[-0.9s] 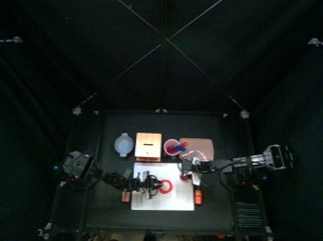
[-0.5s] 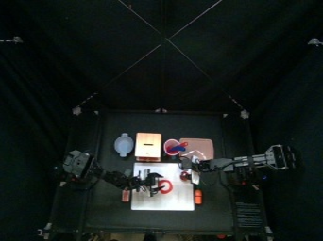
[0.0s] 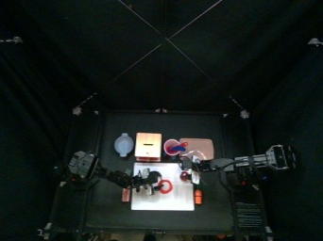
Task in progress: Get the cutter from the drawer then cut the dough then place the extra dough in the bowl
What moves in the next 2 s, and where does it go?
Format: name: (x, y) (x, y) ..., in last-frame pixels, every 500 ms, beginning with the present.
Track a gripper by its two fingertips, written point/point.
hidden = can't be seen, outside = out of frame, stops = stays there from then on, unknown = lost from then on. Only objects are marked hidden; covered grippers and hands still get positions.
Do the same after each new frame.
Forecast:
red dough ring: (165, 186) (165, 186) (155, 171) (145, 156) (135, 141)
robot's left gripper: (162, 172)/(163, 183) (161, 173)/(163, 184) (162, 176)/(162, 184) (162, 165)/(163, 173) (129, 137)/(133, 143)

